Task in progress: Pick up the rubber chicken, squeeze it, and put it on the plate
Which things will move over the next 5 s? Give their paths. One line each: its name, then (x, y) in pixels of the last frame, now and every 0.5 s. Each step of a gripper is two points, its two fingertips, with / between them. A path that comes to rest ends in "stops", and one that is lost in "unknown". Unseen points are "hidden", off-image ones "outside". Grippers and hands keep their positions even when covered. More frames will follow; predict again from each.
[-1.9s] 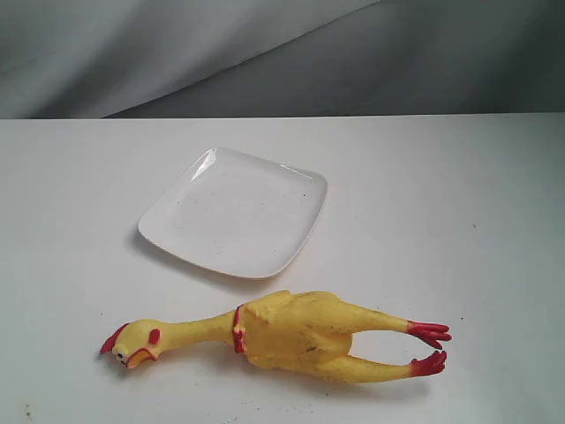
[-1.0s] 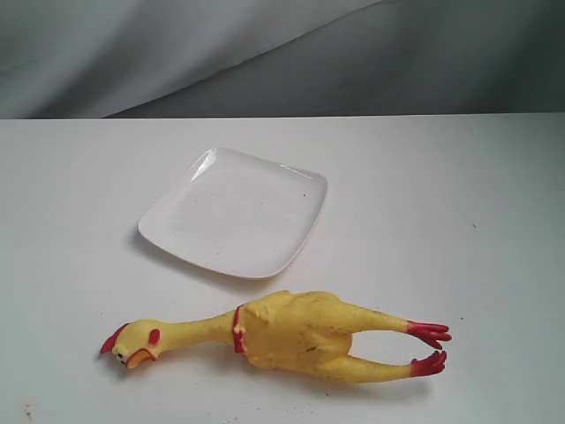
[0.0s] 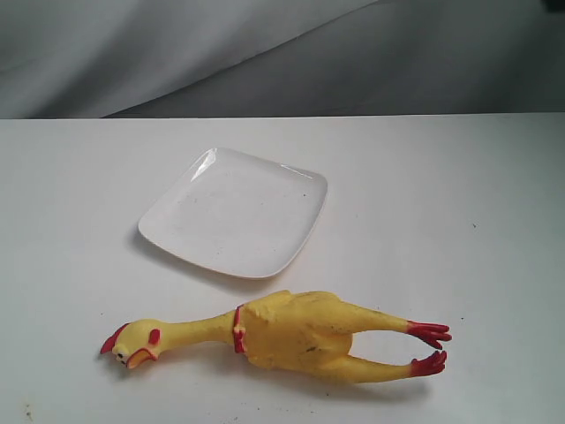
yellow rubber chicken: (282, 337) (282, 337) (282, 339) (286, 334) (290, 286) (288, 185) (290, 181) (291, 179) (291, 179) (286, 179) (285, 179)
right gripper: outside (357, 326)/(361, 276) (355, 334)/(358, 299) (355, 334)/(356, 314) (367, 286)/(370, 261) (391, 194)/(398, 159) (394, 191)/(403, 154) (394, 189)/(404, 152) (393, 189)/(404, 152) (389, 189)/(400, 151) (388, 189)/(398, 151)

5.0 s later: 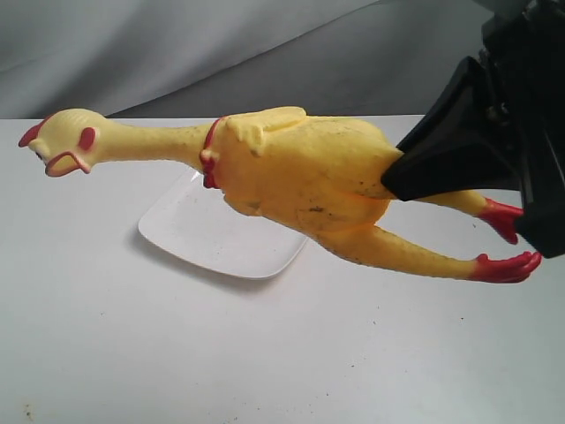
yellow rubber chicken: (285, 179) (285, 179) (292, 200) (292, 195) (290, 195) (288, 196) (288, 197) (287, 195) (289, 199) stops
right gripper: (388, 189)/(398, 151) (388, 189)/(398, 151) (387, 208)/(396, 173) (384, 206)/(395, 171) (382, 206)/(392, 170) (381, 207)/(391, 172) (382, 209)/(392, 173) (384, 210)/(395, 174) (384, 211)/(394, 175) (378, 213)/(389, 176) (375, 211)/(386, 175)
left gripper: outside outside (256, 72)/(251, 91) outside (153, 140)/(134, 40) (228, 184)/(210, 85) (278, 202)/(262, 119) (290, 182)/(278, 135) (295, 186)/(286, 134) (297, 201)/(285, 129) (287, 220)/(272, 118)

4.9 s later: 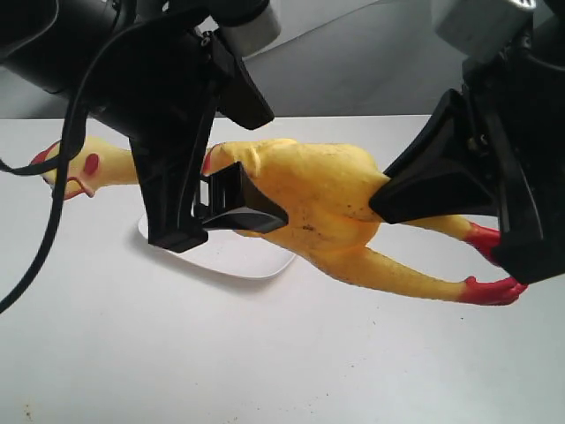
yellow rubber chicken: (285, 201) (285, 201) (284, 201) (282, 189) (279, 174) (275, 159) (268, 177) (260, 195) (256, 206) stops
right gripper: (375, 211)/(386, 175) (375, 211)/(386, 175) (375, 210)/(386, 175) (366, 197)/(376, 165) (354, 181)/(364, 152) (343, 164)/(352, 139) (342, 126)/(347, 103) (341, 87)/(341, 67) (341, 64)/(338, 46) outside outside

